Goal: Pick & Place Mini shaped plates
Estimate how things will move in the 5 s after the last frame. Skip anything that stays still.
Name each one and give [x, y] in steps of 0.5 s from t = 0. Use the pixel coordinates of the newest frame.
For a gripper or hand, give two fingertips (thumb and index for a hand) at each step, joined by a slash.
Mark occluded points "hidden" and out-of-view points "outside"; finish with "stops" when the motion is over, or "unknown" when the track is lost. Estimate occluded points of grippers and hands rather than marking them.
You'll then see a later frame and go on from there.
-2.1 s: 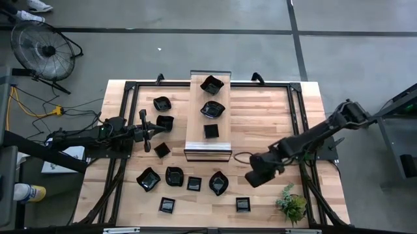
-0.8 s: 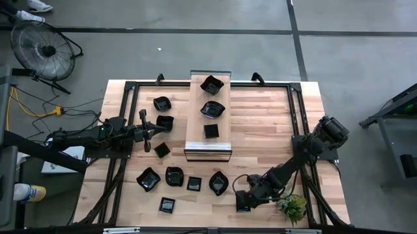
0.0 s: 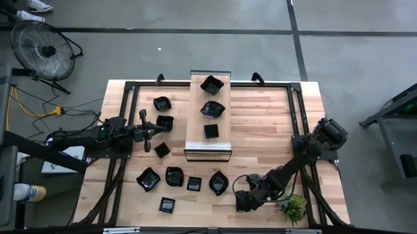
black square mini plate: [243, 205] [243, 205] [243, 205] [243, 206] [241, 209] [235, 207] [226, 191] [217, 170] [215, 154] [213, 139] [212, 134]
robot's right gripper: [247, 203]/[252, 203] [246, 202]/[250, 201] [247, 202]/[250, 201] [248, 202]/[248, 202] [245, 205]/[246, 205] [241, 206]/[241, 206] [231, 188]/[231, 188] [221, 164]/[221, 164] [216, 151]/[216, 151] [217, 134]/[217, 134] [218, 126]/[218, 126]

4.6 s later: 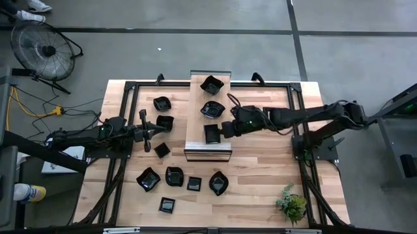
robot's right gripper: [218, 132]/[218, 132] [218, 126]/[218, 126] [215, 126]/[215, 126] [216, 126]/[216, 126] [216, 126]/[216, 126] [216, 126]/[217, 126] [218, 134]/[220, 134] [224, 156]/[226, 155] [233, 173]/[235, 173] [234, 191]/[237, 191] [225, 198]/[229, 198]

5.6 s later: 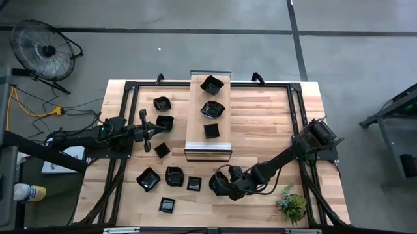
black leaf-shaped mini dish: [219, 183] [218, 183] [217, 182] [216, 184] [212, 185] [212, 172] [212, 158] [217, 136] [225, 109] [222, 99] [215, 104]
robot's right gripper: [221, 193]/[226, 193] [220, 190]/[225, 190] [221, 187]/[224, 187] [222, 187]/[223, 187] [218, 191]/[218, 191] [213, 189]/[213, 189] [216, 162]/[216, 162] [226, 129]/[226, 129] [230, 103]/[230, 103] [226, 95]/[226, 95] [218, 98]/[218, 98]

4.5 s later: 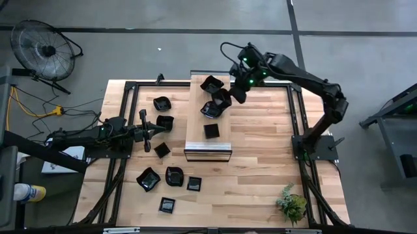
black leaf-shaped mini dish: [222, 99] [215, 104] [212, 104] [211, 104] [212, 106] [213, 107] stops
human hand: outside [217, 233]/[227, 227] [206, 233]/[216, 227] [194, 233]/[203, 227] [190, 233]/[198, 228] [188, 233]/[196, 230] [189, 233]/[197, 230] [190, 233]/[197, 231] outside outside outside
robot's right gripper: [226, 95]/[226, 95] [218, 98]/[218, 98] [218, 101]/[218, 101] [214, 97]/[214, 97] [217, 101]/[217, 101] [218, 100]/[218, 100] [218, 100]/[218, 100] [218, 101]/[218, 99] [214, 113]/[214, 109] [215, 139]/[215, 135] [202, 163]/[203, 159]

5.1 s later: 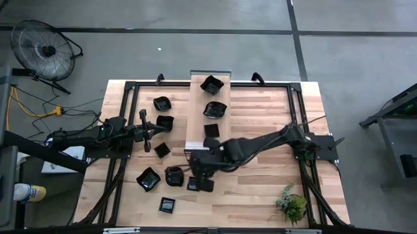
robot's right gripper: [198, 168]/[199, 164] [194, 181]/[194, 178] [192, 191]/[192, 187] [189, 197]/[189, 193] [189, 200]/[190, 192] [191, 198]/[193, 190] [193, 195]/[194, 188] [193, 192]/[194, 189] [192, 191]/[192, 191] stops

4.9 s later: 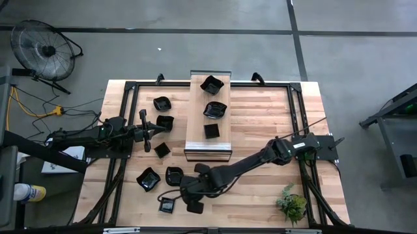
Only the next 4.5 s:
black square mini plate: [188, 183] [191, 181] [188, 166] [207, 145] [222, 126] [217, 128] [214, 130] [212, 131] stops
robot's right gripper: [191, 190]/[191, 190] [190, 189]/[190, 189] [190, 171]/[190, 171] [211, 149]/[211, 149] [227, 130]/[227, 130] [218, 131]/[218, 131] [213, 132]/[213, 132] [213, 134]/[213, 134] [213, 136]/[213, 136] [213, 135]/[213, 132]

